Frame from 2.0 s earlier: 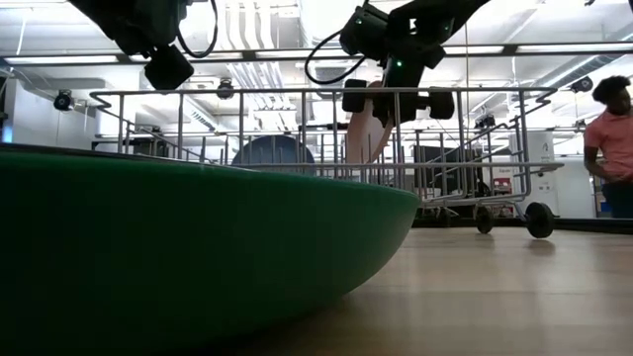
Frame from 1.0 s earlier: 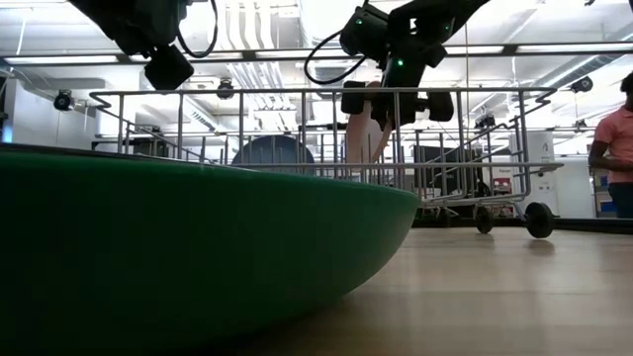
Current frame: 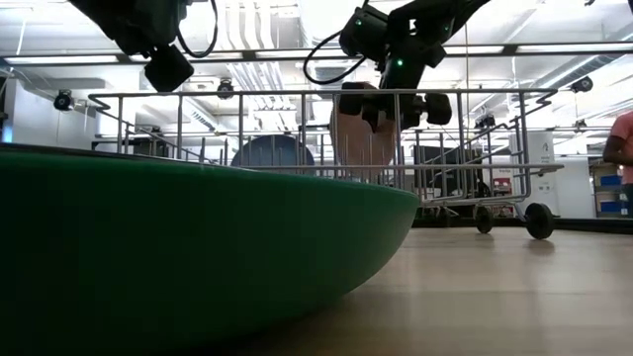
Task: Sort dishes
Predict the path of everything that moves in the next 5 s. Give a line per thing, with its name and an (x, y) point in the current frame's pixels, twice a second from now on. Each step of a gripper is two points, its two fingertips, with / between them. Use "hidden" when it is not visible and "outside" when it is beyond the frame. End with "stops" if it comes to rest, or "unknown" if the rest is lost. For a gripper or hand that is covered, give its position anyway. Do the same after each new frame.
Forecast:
pink plate: (363, 133) (369, 133) (364, 111) (357, 74) (366, 88) (374, 103) (373, 123) (376, 143) (376, 151) (378, 155) (381, 168)
robot's left gripper: (164, 49)/(177, 66) (164, 49)/(178, 66) (164, 49)/(178, 66) (165, 49)/(177, 67) (169, 34)/(182, 52) stops
robot's right gripper: (376, 132)/(391, 135) (382, 131)/(384, 131) (378, 114)/(381, 114) (374, 78)/(376, 79) (386, 86)/(387, 86) (385, 107)/(386, 107) (385, 125)/(385, 125) (387, 142)/(388, 143) (388, 150)/(388, 150) stops

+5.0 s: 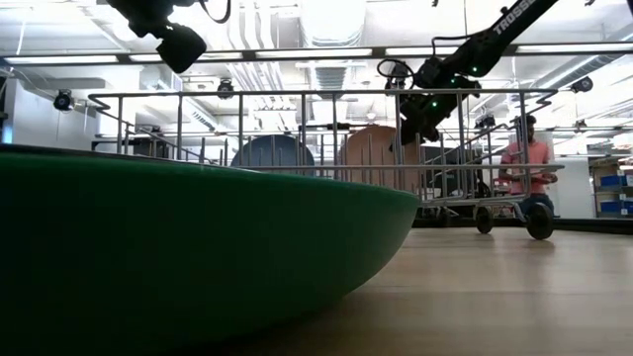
robot's left gripper: (171, 34)/(186, 49) (171, 34)/(186, 49) (170, 54)/(185, 67) (162, 75)/(175, 78) (131, 37)/(139, 21) outside outside outside outside outside outside
robot's right gripper: (389, 151)/(392, 153) (395, 139)/(401, 142) (413, 110)/(421, 116) (410, 84)/(413, 95) (442, 76)/(443, 93) (462, 65)/(454, 90) (480, 96)/(469, 122) (487, 88)/(475, 114) (505, 13)/(487, 52) outside outside

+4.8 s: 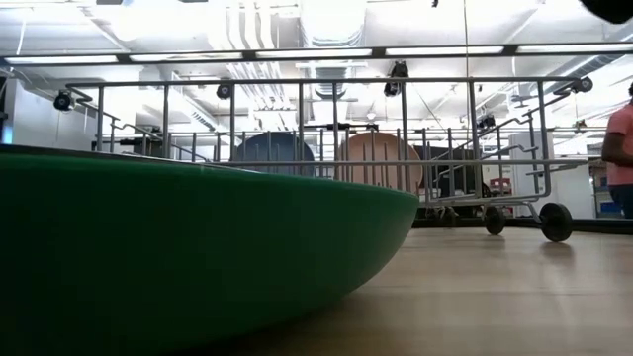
robot's right gripper: outside outside outside (589, 58)/(589, 58) outside outside outside (309, 34)/(351, 110) (297, 69)/(342, 140) (293, 76)/(338, 146) (278, 128)/(330, 196)

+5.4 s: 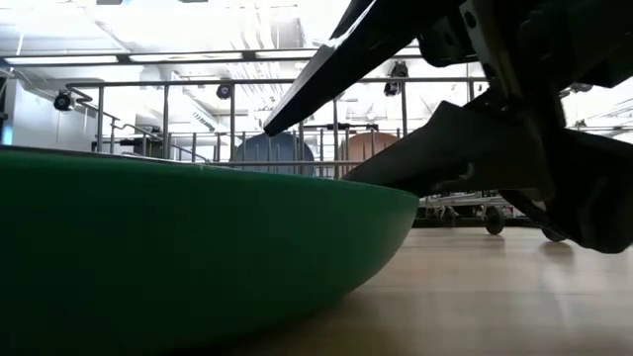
green dish: (178, 245) (177, 247) (176, 248) (221, 223) (265, 197) (285, 179) (268, 170) (253, 168) (240, 195) (232, 212) (232, 213)
light blue cartoon plate: (153, 178) hidden hidden hidden hidden hidden hidden hidden hidden (244, 70) hidden
robot's left gripper: outside outside outside outside outside (31, 222)/(31, 222) (47, 212)/(47, 212) (32, 222)/(32, 222) (1, 229)/(1, 229) (25, 167)/(25, 167) (28, 9)/(28, 9)
robot's right gripper: (271, 136)/(321, 200) (258, 152)/(307, 211) (250, 160)/(299, 216) (233, 156)/(279, 208) (216, 148)/(261, 197) (220, 156)/(249, 187) (224, 149)/(231, 157) (229, 154)/(236, 162) (233, 139)/(239, 145) (239, 72)/(242, 75) outside

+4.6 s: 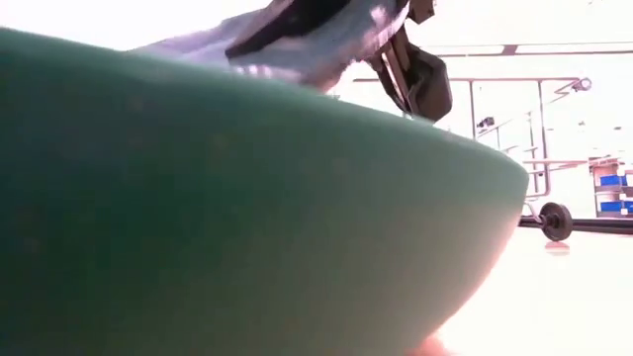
light blue cartoon plate: (247, 57) hidden hidden hidden hidden (391, 14) (404, 42) (424, 66) (435, 76) (438, 80) (416, 83)
robot's left gripper: (30, 139)/(30, 139) outside outside (119, 2)/(119, 2) outside outside outside (151, 8)/(151, 8) stops
robot's right gripper: (240, 59)/(243, 62) outside outside outside outside outside (423, 17)/(424, 18) (435, 40)/(436, 40) (449, 51)/(450, 51) stops

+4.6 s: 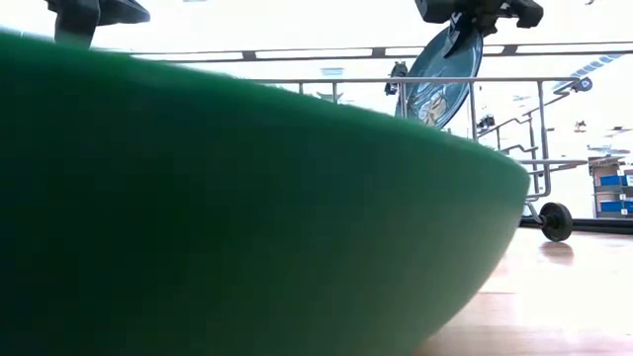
light blue cartoon plate: (439, 81) (410, 83) (382, 86) (353, 88) (325, 85) (323, 84) (328, 76) (330, 59) (321, 81) (317, 90) (315, 98)
robot's right gripper: (449, 55)/(450, 55) (446, 54)/(447, 54) (396, 53)/(397, 53) (367, 60)/(368, 60) (340, 58)/(341, 58) (335, 55)/(336, 55) (340, 48)/(341, 48) (347, 28)/(349, 28) (339, 45)/(340, 45) (332, 55)/(334, 55) (329, 58)/(330, 58)

